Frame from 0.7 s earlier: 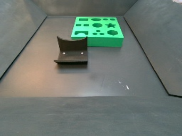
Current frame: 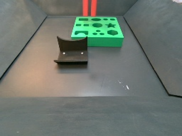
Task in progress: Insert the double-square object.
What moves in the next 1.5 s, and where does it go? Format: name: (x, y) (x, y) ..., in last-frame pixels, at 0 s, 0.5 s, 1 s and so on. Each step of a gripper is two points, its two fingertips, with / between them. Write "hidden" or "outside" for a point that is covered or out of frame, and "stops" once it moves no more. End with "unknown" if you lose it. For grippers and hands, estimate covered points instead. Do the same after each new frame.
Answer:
red double-square peg: (90, 0) (88, 7) (83, 9) (82, 14)
robot gripper: outside (80, 0)/(96, 1) (75, 3)/(92, 4) (74, 8)/(90, 9)

